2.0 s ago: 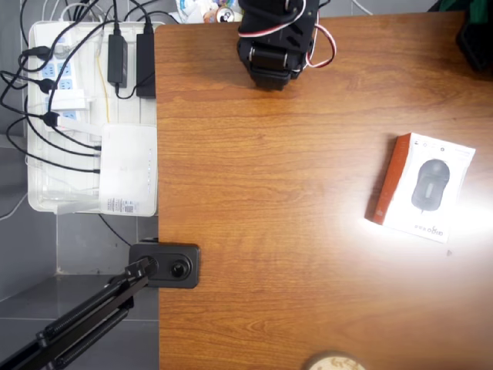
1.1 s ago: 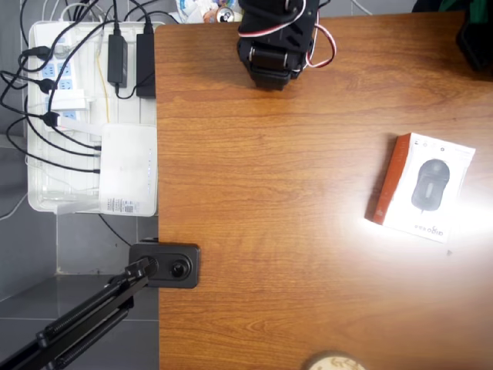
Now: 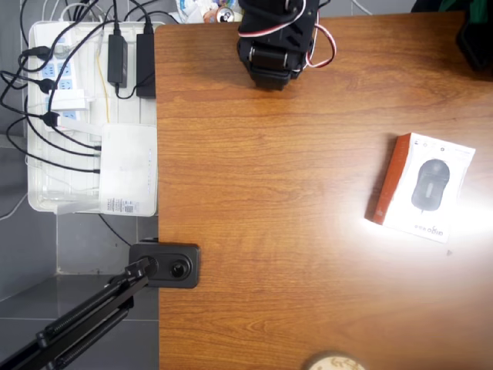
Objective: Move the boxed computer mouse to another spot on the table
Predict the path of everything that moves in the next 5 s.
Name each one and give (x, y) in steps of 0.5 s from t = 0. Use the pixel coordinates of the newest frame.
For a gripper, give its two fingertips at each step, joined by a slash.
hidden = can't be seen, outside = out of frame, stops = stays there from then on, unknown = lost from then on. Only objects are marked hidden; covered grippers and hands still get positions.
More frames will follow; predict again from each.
boxed computer mouse: (424, 187) (424, 187) (424, 187) (424, 187) (424, 187) (424, 187) (424, 187) (424, 187) (424, 187) (424, 187) (446, 199)
black robot gripper: (270, 79)/(269, 86) (270, 79)/(269, 86) (270, 79)/(269, 86) (270, 79)/(269, 86) (302, 87)/(321, 109) (354, 100)/(407, 147) (406, 114)/(491, 184) (401, 163)/(491, 187) (391, 144)/(491, 186) (375, 144)/(472, 188) (396, 157)/(474, 191)

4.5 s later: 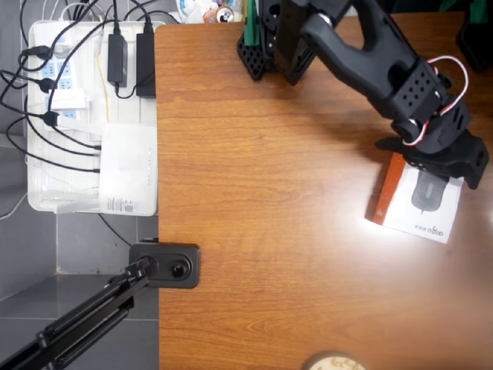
boxed computer mouse: (424, 187) (446, 199) (469, 211) (482, 218) stops
black robot gripper: (375, 144)/(472, 188) (396, 157)/(474, 191) (418, 169)/(475, 194) (428, 176)/(477, 196) (423, 174)/(488, 213) (427, 180)/(491, 226) (440, 182)/(491, 225) (436, 177)/(491, 222) stops

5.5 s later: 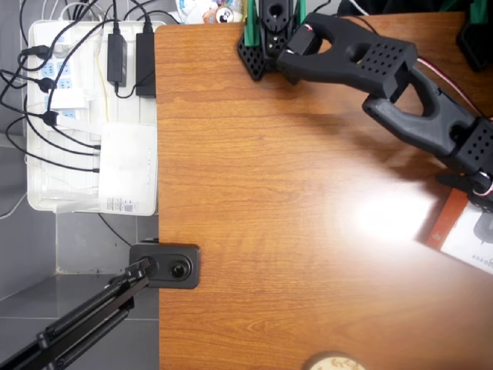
boxed computer mouse: (482, 218) (487, 227) (491, 240) (491, 238) (476, 214) (473, 210) (473, 210) (471, 210) (373, 214) (249, 217) (230, 178)
black robot gripper: (436, 178)/(491, 224) (452, 186)/(491, 227) (470, 201)/(491, 236) (457, 204)/(491, 243) (445, 201)/(491, 241) (454, 185)/(491, 228) (439, 168)/(491, 215) (424, 169)/(491, 216) (357, 178)/(397, 227) (269, 181)/(278, 240) (253, 150)/(253, 203)

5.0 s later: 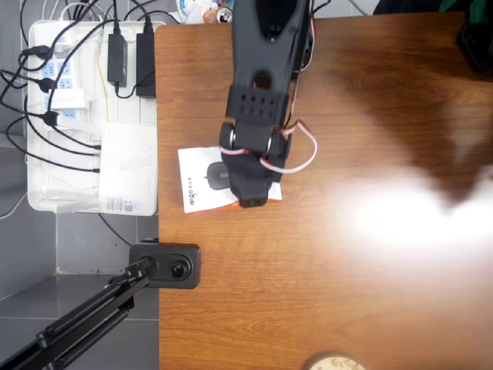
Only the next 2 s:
black robot gripper: (253, 150)/(253, 203) (248, 151)/(240, 212) (238, 135)/(193, 193) (257, 88)/(246, 95) (270, 79)/(269, 87)

